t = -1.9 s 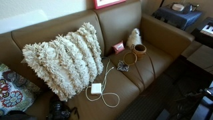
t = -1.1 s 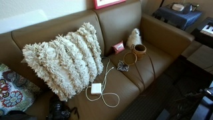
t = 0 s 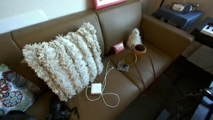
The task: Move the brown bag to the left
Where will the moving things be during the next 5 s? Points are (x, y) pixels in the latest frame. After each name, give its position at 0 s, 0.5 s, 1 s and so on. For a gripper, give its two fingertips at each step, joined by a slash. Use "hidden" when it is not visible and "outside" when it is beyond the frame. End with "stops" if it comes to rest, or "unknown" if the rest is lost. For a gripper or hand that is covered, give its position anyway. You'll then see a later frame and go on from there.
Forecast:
gripper: outside outside outside outside outside outside outside outside outside outside/(177, 3) (185, 7)/(164, 7)

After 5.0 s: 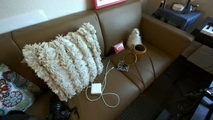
gripper: (185, 7)/(164, 7) (169, 7)/(153, 3) (178, 6)/(162, 2) (183, 5)/(167, 1) (175, 24)/(160, 22) (166, 25)/(152, 23) (161, 34)/(149, 33) (151, 46)/(141, 46) (140, 43)/(130, 41) (137, 40)/(128, 38) (137, 41)/(128, 39)

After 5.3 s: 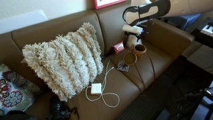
gripper: (137, 41)/(128, 39) (137, 41)/(128, 39) (138, 44)/(129, 42) (139, 44)/(131, 41) (143, 43)/(135, 39) (144, 44)/(136, 41) (145, 46)/(137, 43) (150, 49)/(142, 47) (154, 52)/(146, 50) (157, 54)/(149, 52) (154, 52)/(146, 49)

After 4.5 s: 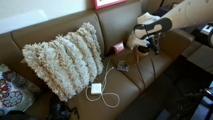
gripper: (157, 54)/(149, 52) (153, 51)/(146, 49) (152, 50)/(144, 47) (153, 52)/(145, 49) (154, 52)/(146, 50) (152, 52)/(143, 50) (153, 53)/(144, 51) (158, 55)/(149, 53) (157, 56)/(149, 54) (153, 55)/(145, 52) (151, 53)/(144, 50)

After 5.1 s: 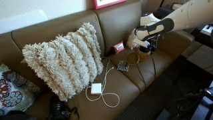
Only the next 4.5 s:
brown woven bag with strap: (140, 56) (140, 56) (140, 56) (140, 56) (140, 56) (140, 56) (140, 56) (139, 55) (137, 53) (135, 51)
gripper: (151, 53)/(144, 50) (151, 51)/(142, 48) (150, 50)/(143, 48) (153, 50)/(144, 48) (153, 51)/(144, 49) (154, 54)/(145, 52) (152, 55)/(147, 54) (149, 54)/(148, 54) (147, 52)/(146, 51) (144, 47)/(143, 47)

